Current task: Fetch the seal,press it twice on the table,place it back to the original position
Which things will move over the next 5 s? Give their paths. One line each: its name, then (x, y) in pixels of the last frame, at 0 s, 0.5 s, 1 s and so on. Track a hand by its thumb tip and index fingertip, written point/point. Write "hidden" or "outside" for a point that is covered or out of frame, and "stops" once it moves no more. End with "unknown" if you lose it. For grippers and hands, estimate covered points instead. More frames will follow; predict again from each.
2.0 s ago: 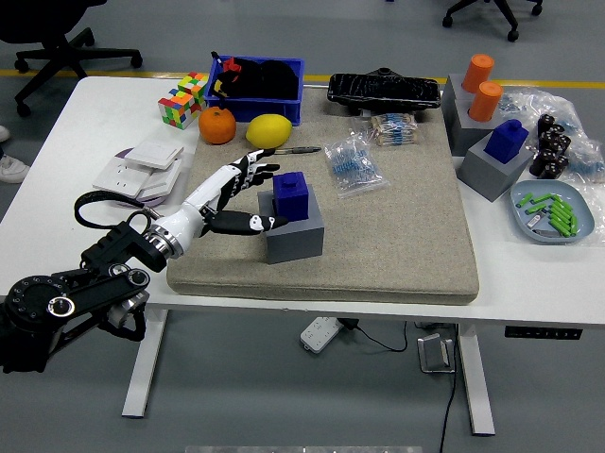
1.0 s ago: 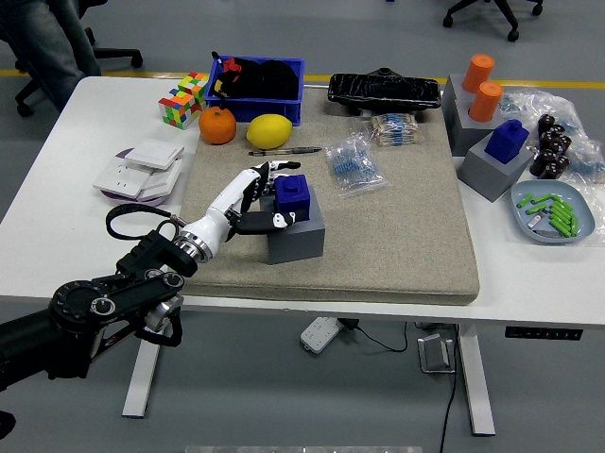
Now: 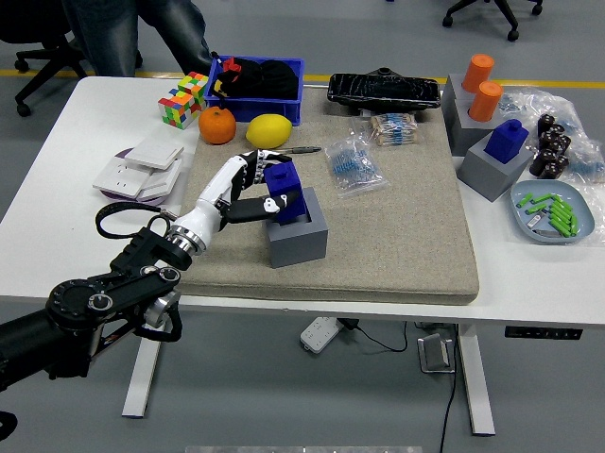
dark blue square seal: (285, 192) (227, 160) (208, 211) (209, 214) (215, 201) (241, 158) (287, 184) (292, 194) (291, 198) stops
black and white robot hand: (298, 194)/(290, 160) (237, 164)/(229, 127) (219, 213)/(211, 183) (221, 220)/(208, 189) (227, 207)/(213, 174) (253, 166)/(239, 128) (298, 193)/(290, 154) (304, 203)/(296, 165) (302, 207)/(295, 170) (302, 210)/(294, 172) (305, 217)/(299, 176)

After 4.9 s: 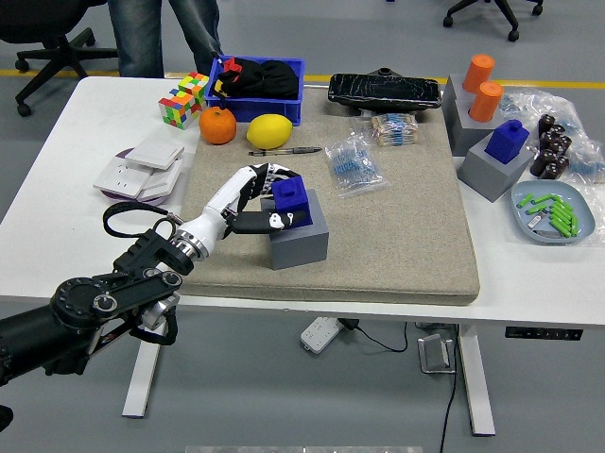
black and white robot hand: (304, 215)/(299, 176) (307, 221)/(300, 173) (310, 219)/(300, 169) (308, 214)/(297, 164) (309, 217)/(297, 164) (307, 209)/(296, 158) (307, 206)/(297, 160) (307, 203)/(297, 163) (306, 201)/(295, 157) (295, 176)/(282, 134) (244, 138)/(225, 104)

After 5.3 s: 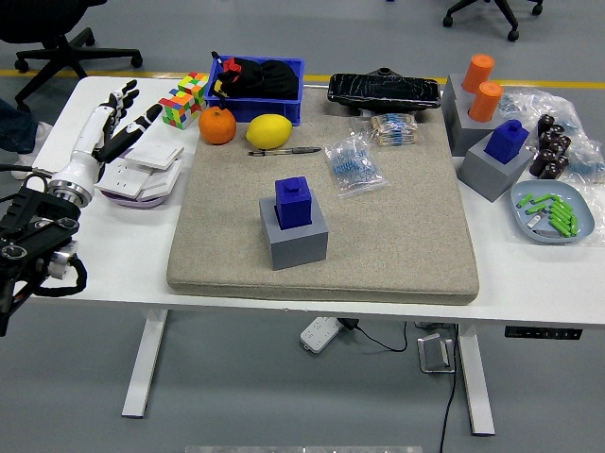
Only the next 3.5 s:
black and white robot hand: (160, 108)/(135, 82) (100, 127)/(68, 108) (79, 133)/(46, 118) (76, 135)/(44, 119) (77, 136)/(46, 120) (78, 137)/(46, 120) (83, 136)/(52, 121) (87, 137)/(57, 122)

